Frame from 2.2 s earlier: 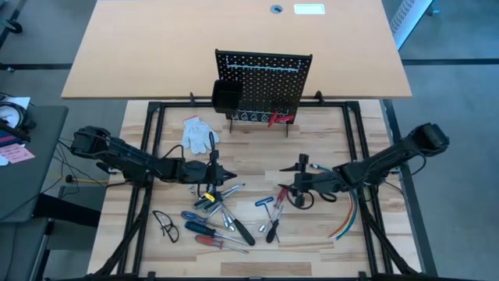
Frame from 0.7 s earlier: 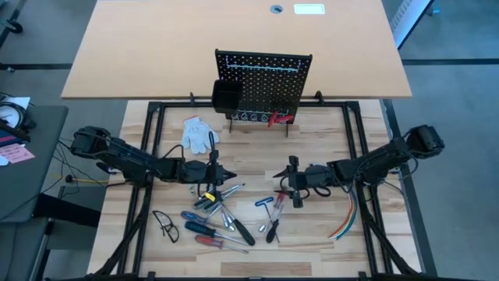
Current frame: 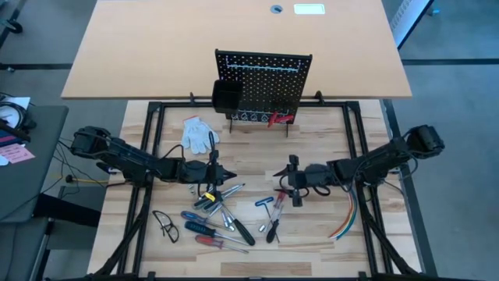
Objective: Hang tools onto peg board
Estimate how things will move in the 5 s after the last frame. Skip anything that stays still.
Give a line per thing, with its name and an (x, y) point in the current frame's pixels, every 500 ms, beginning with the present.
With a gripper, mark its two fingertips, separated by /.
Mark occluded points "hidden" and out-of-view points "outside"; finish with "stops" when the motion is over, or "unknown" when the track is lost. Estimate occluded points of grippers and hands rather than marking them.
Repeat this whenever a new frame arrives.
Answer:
red and clear handled screwdriver: (277, 205) (277, 205) hidden hidden hidden hidden hidden hidden hidden (270, 178) (266, 174)
small black screwdriver: (274, 227) (274, 227) (277, 224) (282, 217) (286, 212) stops
blue T-handle hex key: (268, 212) (268, 212) (272, 208) (278, 201) (282, 195) stops
small silver socket: (263, 228) (263, 228) (252, 224) (242, 218) stops
robot's left gripper: (237, 175)/(237, 175) (237, 175)/(237, 175) (236, 175)/(236, 175) (236, 175)/(236, 175) (237, 175)/(237, 175) (253, 178)/(253, 183) (259, 177)/(260, 185) (261, 184)/(261, 186) (260, 183)/(260, 183) (257, 182)/(257, 182) (254, 177)/(254, 177)
robot's right gripper: (274, 189)/(273, 176) (272, 211)/(268, 198) (274, 210)/(270, 200) (287, 192)/(286, 186) (293, 180)/(293, 174) (276, 177)/(276, 171) (272, 173)/(272, 168) (271, 173)/(271, 167) (270, 179)/(270, 171) (277, 177)/(278, 167) (292, 164)/(295, 157)

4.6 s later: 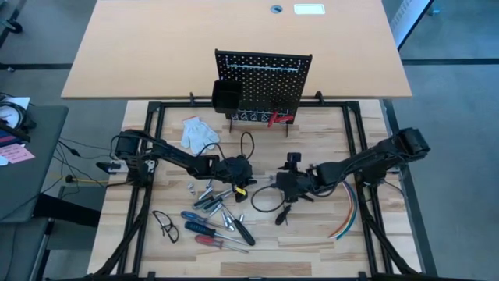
red and clear handled screwdriver: (270, 178) (265, 173) (260, 169) (260, 165) (260, 161) (259, 160) (256, 164) (253, 170) (247, 179) (245, 185) (246, 184)
robot's left gripper: (257, 182)/(257, 182) (253, 173)/(253, 173) (243, 162)/(243, 162) (241, 158)/(242, 160) (249, 156)/(249, 162) (252, 163)/(252, 163) (261, 165)/(261, 166) (252, 174)/(252, 174) (249, 180)/(249, 180) (248, 184)/(248, 184) (249, 184)/(249, 185)
robot's right gripper: (279, 178)/(279, 168) (292, 163)/(295, 155) (280, 173)/(282, 165) (267, 178)/(269, 169) (273, 185)/(273, 176) (280, 173)/(282, 165) (293, 173)/(296, 166) (272, 180)/(272, 170) (251, 194)/(249, 182) (248, 200)/(245, 188) (245, 196)/(242, 183)

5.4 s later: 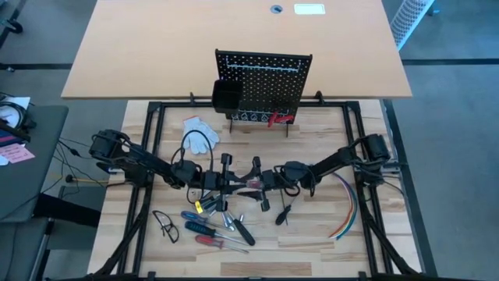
red and clear handled screwdriver: (247, 185) (249, 186) (249, 183) (253, 170) (258, 156) (266, 143) (281, 119) (300, 75) (297, 67) (294, 58) (291, 56)
robot's left gripper: (249, 185)/(249, 185) (250, 185)/(250, 185) (251, 184)/(251, 186) (252, 182)/(252, 184) (252, 170)/(253, 177) (239, 159)/(240, 167) stops
robot's right gripper: (236, 192)/(235, 181) (236, 188)/(235, 187) (245, 183)/(245, 183) (246, 183)/(246, 183) (247, 176)/(247, 176) (256, 163)/(256, 163) (273, 143)/(273, 143) (290, 100)/(290, 100) (282, 88)/(282, 88) (284, 85)/(284, 85) (286, 84)/(286, 84)

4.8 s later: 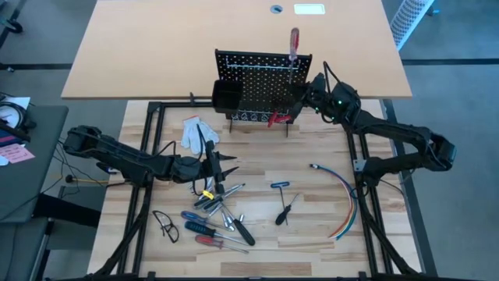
red and clear handled screwdriver: (292, 53) (290, 56) (290, 60) (291, 64) stops
robot's left gripper: (237, 158)/(239, 166) (237, 158)/(239, 167) (237, 158)/(239, 166) (237, 158)/(239, 166) (237, 158)/(239, 166) (236, 159)/(238, 167) (236, 159)/(238, 167) (236, 159)/(237, 167) (235, 160)/(237, 168) (235, 159)/(237, 167) (226, 185)/(226, 193)
robot's right gripper: (286, 83)/(286, 83) (286, 85)/(286, 85) (287, 91)/(287, 91) (287, 93)/(287, 93) (283, 109)/(288, 102) (294, 128)/(298, 121) (289, 173)/(289, 165) (284, 201)/(284, 193) (294, 186)/(295, 178) (290, 182)/(292, 175) (273, 195)/(273, 185)

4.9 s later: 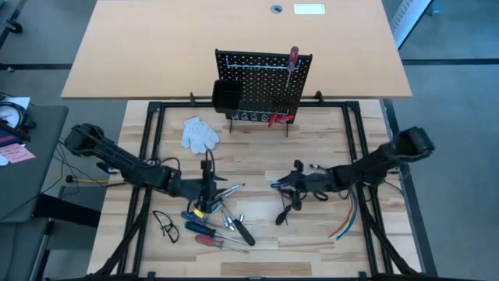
small black screwdriver: (286, 212) (286, 212) (286, 212) (286, 212) (286, 212) (286, 212) (286, 212) (286, 212) (286, 212) (278, 205) (269, 197)
robot's left gripper: (228, 180)/(227, 188) (223, 188)/(224, 196) (223, 202)/(224, 211) (222, 207)/(223, 216) (227, 195)/(228, 204) (228, 196)/(229, 205) (227, 201)/(228, 210) (226, 204)/(227, 213) (225, 207)/(226, 216) (225, 207)/(226, 216) (228, 202)/(229, 211)
robot's right gripper: (276, 190)/(277, 182) (272, 213)/(271, 202) (281, 226)/(282, 214) (282, 226)/(285, 214) (275, 218)/(277, 207) (266, 243)/(263, 230) (272, 243)/(268, 229) (297, 242)/(294, 228) (292, 217)/(292, 208) (293, 201)/(293, 196) (277, 199)/(277, 199)

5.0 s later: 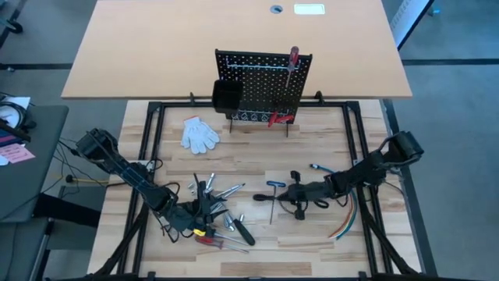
small black screwdriver: (269, 197) (266, 191) (265, 191) (266, 191) (266, 192) (268, 184) (266, 143) (265, 138) (263, 133) (263, 132) (264, 137)
robot's left gripper: (228, 202)/(229, 211) (236, 205)/(236, 214) (249, 181)/(247, 195) (264, 184)/(263, 199) (266, 189)/(265, 198) (271, 189)/(271, 196) (267, 125)/(270, 131) (262, 109)/(265, 113) (264, 117)/(267, 122) (266, 126)/(268, 132) (265, 129)/(268, 135)
robot's right gripper: (277, 199)/(277, 199) (270, 192)/(269, 191) (271, 194)/(271, 194) (271, 194)/(271, 193) (271, 196)/(271, 195) (274, 195)/(275, 187) (277, 194)/(278, 184) stops

